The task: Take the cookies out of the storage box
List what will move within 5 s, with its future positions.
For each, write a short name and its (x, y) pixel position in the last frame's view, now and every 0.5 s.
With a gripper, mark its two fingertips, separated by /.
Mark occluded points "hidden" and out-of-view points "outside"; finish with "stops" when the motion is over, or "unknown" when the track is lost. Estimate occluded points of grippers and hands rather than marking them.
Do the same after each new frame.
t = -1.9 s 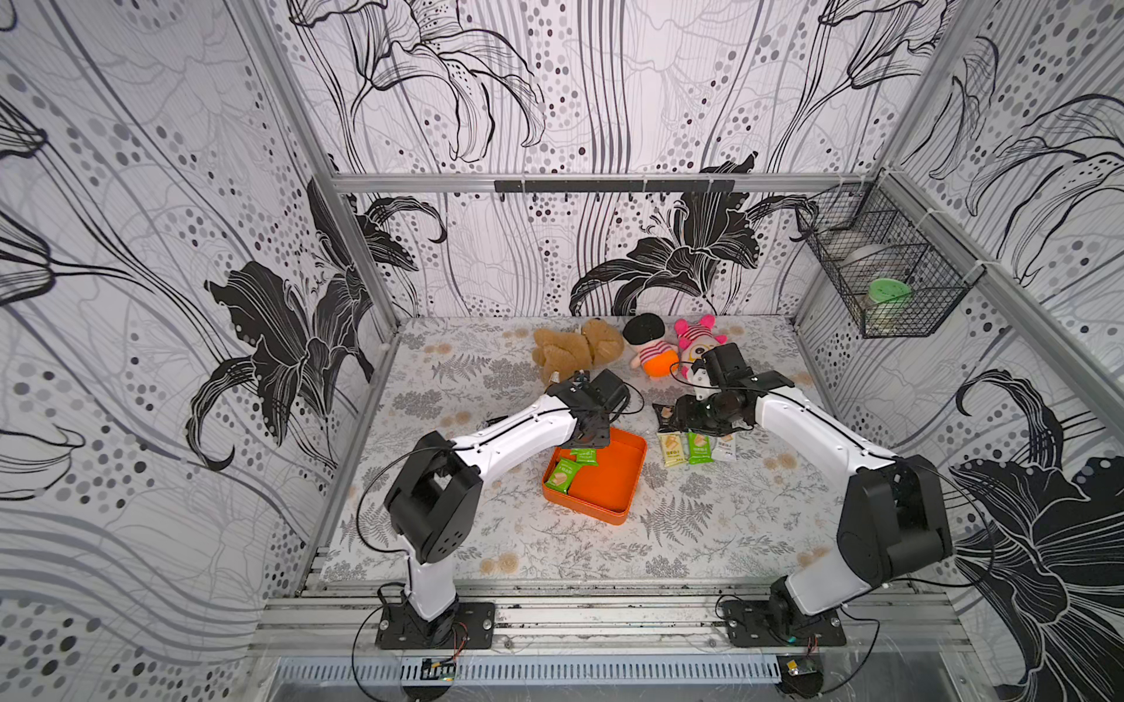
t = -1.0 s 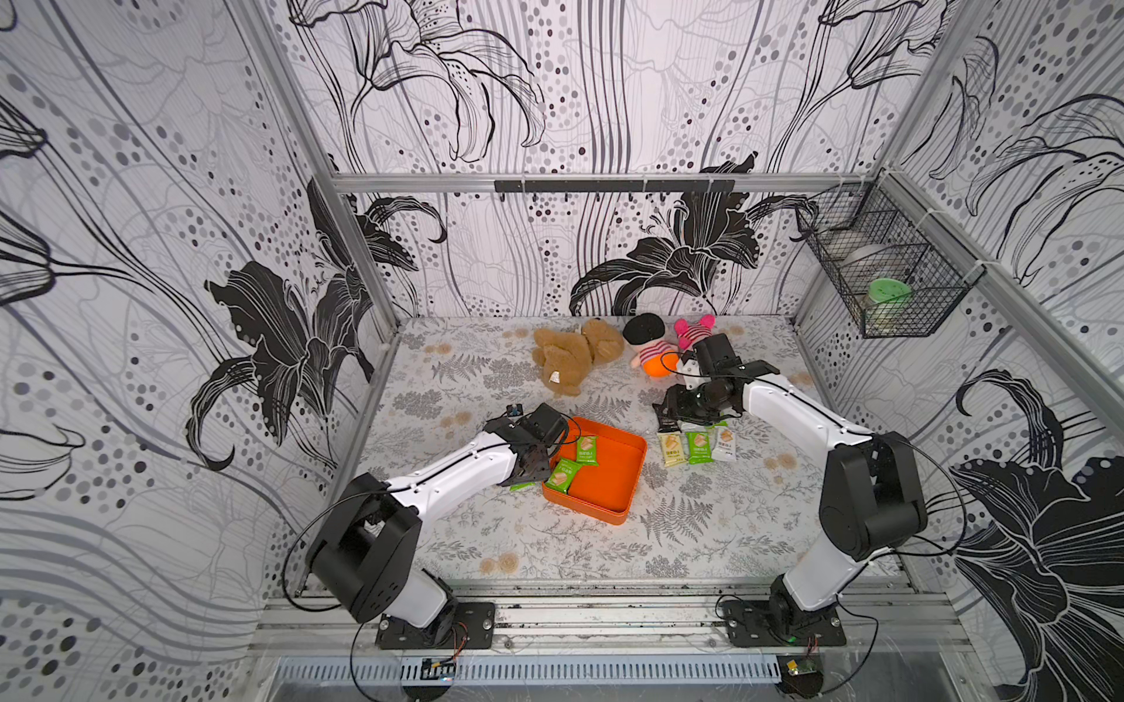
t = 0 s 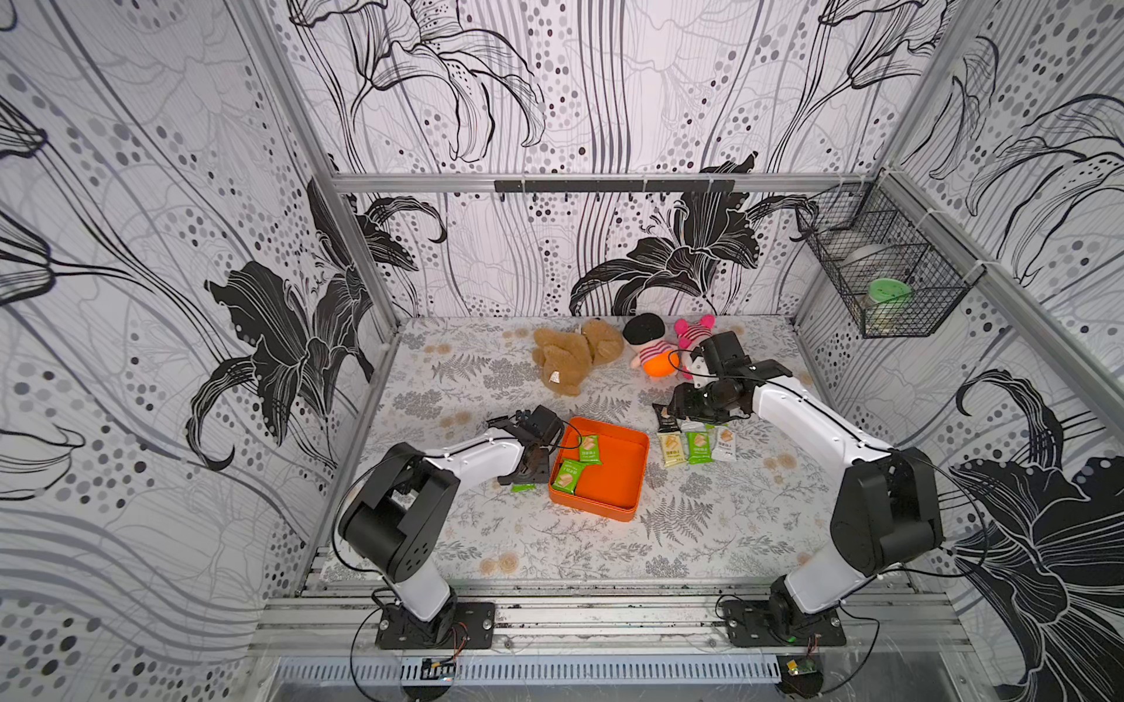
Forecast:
green cookie packet: (588, 449) (588, 449) (588, 449) (588, 449) (588, 449) (588, 450) (588, 451) (585, 452) (575, 454) (555, 459) (501, 473)
robot's left gripper: (513, 474)/(537, 473) (528, 450)/(558, 445) (569, 442)/(601, 436) (578, 439)/(609, 434) (570, 442)/(599, 439) (572, 450)/(599, 448) (577, 449)/(596, 448) (582, 447)/(599, 446) (594, 443)/(612, 441) (545, 455)/(564, 451) (489, 465)/(507, 460)
robot's right gripper: (668, 411)/(689, 415) (673, 416)/(694, 418) (679, 428)/(701, 429) (680, 444)/(702, 446) (679, 439)/(702, 442) (679, 437)/(702, 440) (680, 437)/(703, 439) (681, 437)/(703, 439) (679, 434)/(702, 437) (672, 426)/(693, 430) (669, 424)/(690, 428)

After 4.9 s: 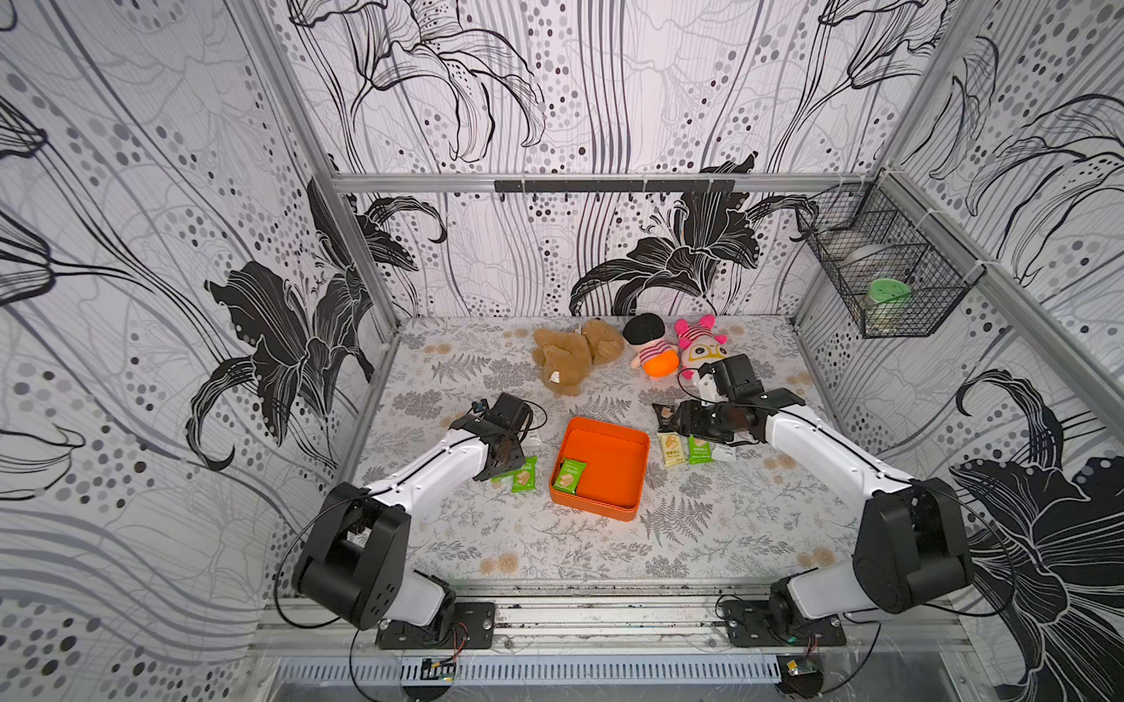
robot's left gripper: (490, 466)/(508, 460) (488, 475)/(506, 471) (486, 481)/(510, 476) (496, 456)/(526, 449) (548, 456)/(582, 453) (567, 462)/(600, 465) (557, 472)/(589, 477) (561, 475)/(593, 482) (571, 471)/(604, 477) (566, 474)/(596, 479) (566, 475)/(587, 479)

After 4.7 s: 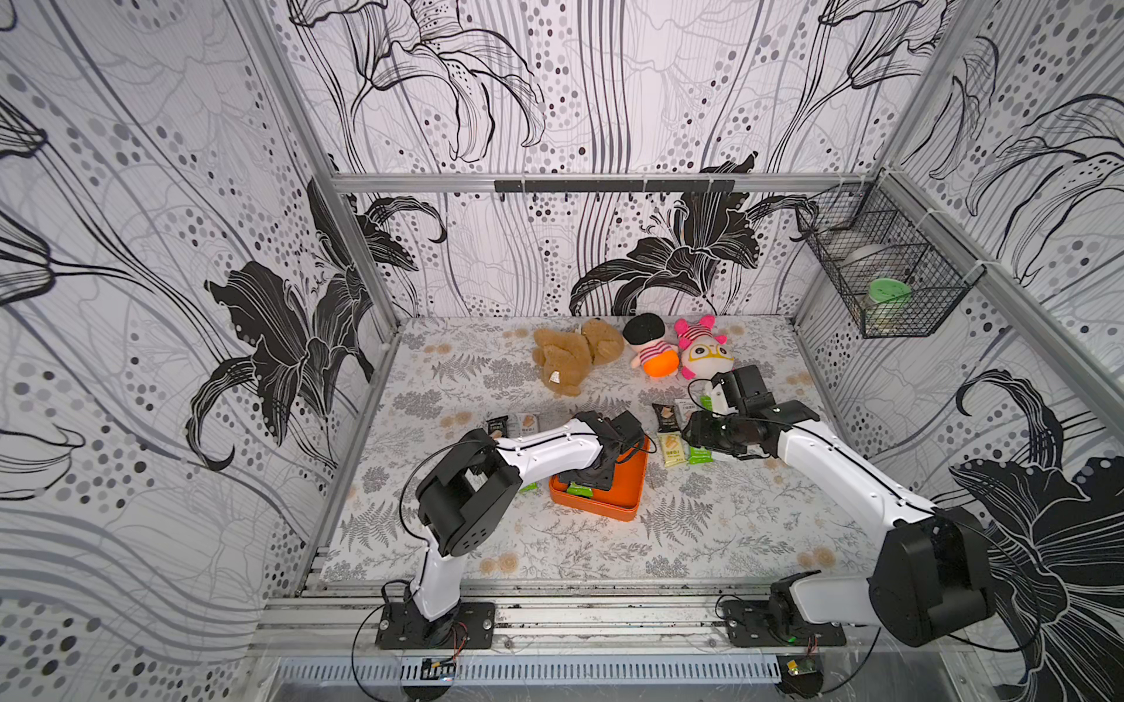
green cookie packet: (581, 484) (585, 475) (588, 465) (567, 448) (507, 444) (446, 441) stops
robot's left gripper: (566, 473)/(592, 478) (568, 474)/(587, 478) (577, 456)/(597, 459) (554, 435)/(574, 434) (455, 427)/(475, 421) (433, 436)/(451, 429) (439, 438)/(456, 432) (437, 440)/(464, 431) (491, 422)/(522, 416) (555, 440)/(589, 435) (565, 468)/(599, 465)
robot's right gripper: (682, 435)/(704, 440) (683, 436)/(705, 441) (683, 436)/(705, 441) (683, 435)/(706, 440) (683, 423)/(706, 429) (682, 422)/(704, 429) (685, 416)/(707, 424) (687, 413)/(710, 420) (687, 420)/(711, 426) (684, 425)/(707, 430) (689, 431)/(713, 436)

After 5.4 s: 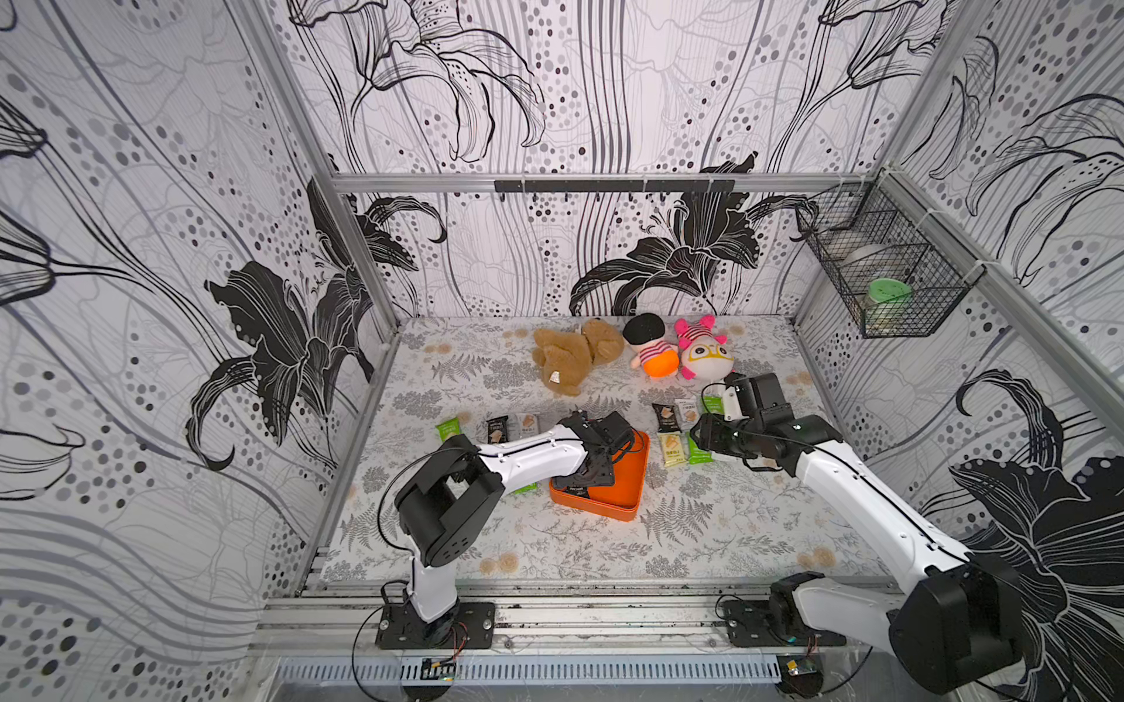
black cookie packet: (576, 481) (581, 483) (587, 484) (587, 484) (589, 483) (596, 462) (549, 444) (496, 479) (475, 494) stops
robot's left gripper: (563, 476)/(597, 475) (565, 480)/(597, 479) (575, 471)/(608, 470) (572, 474)/(602, 474) (579, 472)/(598, 473) (586, 446)/(606, 446) (524, 428)/(544, 423) (463, 480)/(482, 471) (461, 487)/(481, 479) (450, 477)/(482, 463) (441, 423)/(476, 415)
robot's right gripper: (690, 434)/(714, 439) (688, 439)/(712, 444) (688, 441)/(712, 445) (687, 443)/(711, 447) (686, 443)/(710, 447) (686, 443)/(710, 448) (686, 443)/(710, 447) (685, 441)/(709, 445) (686, 437)/(710, 441) (690, 427)/(713, 429) (752, 409)/(779, 413)

